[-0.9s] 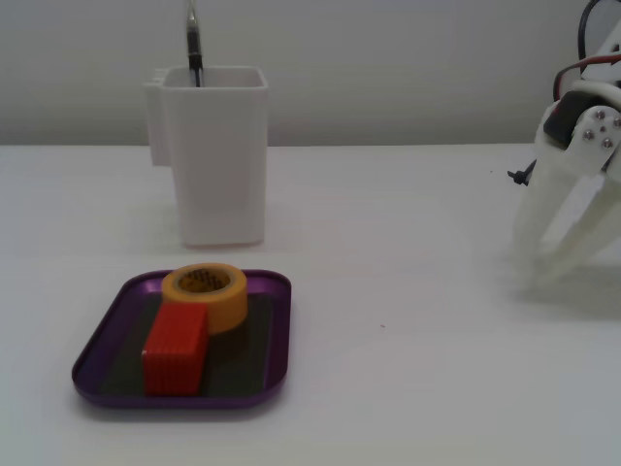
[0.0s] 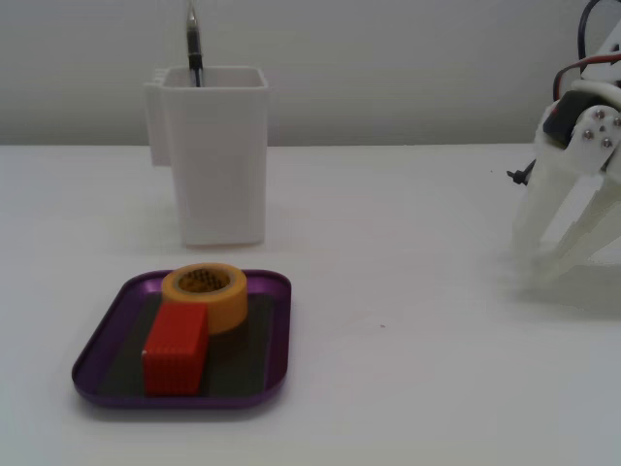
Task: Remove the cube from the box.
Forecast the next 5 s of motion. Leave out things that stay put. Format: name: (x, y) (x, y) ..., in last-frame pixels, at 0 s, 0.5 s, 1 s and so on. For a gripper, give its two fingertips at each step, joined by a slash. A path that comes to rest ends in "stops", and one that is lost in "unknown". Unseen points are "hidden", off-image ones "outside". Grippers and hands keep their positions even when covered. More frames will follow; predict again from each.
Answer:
red block: (176, 349) (176, 349) (176, 349) (176, 349) (176, 349) (176, 327) (176, 272) (177, 217) (272, 250) (367, 284) (462, 317)
white robot gripper: (522, 281)/(534, 284) (427, 240)/(477, 251) (331, 199)/(420, 217) (207, 251)/(311, 273) (121, 314)/(221, 336) (123, 290)/(213, 311) (131, 256)/(210, 274) (140, 222)/(207, 236) (235, 256)/(300, 264) (331, 290)/(394, 293) (426, 324)/(487, 321)

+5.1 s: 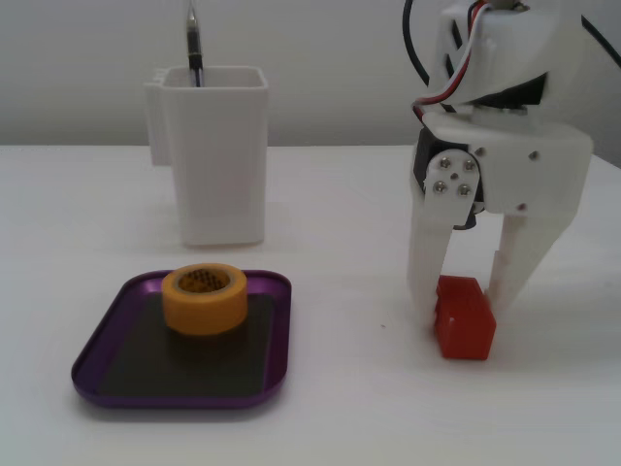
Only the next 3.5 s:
red block: (463, 317) (434, 320) stops
white robot gripper: (426, 324)/(489, 319) (364, 222)/(449, 240) (410, 78)/(493, 122) (437, 201)/(493, 239) (465, 235)/(496, 260) (486, 249)/(498, 262) (491, 253)/(502, 265) (495, 257)/(506, 268)

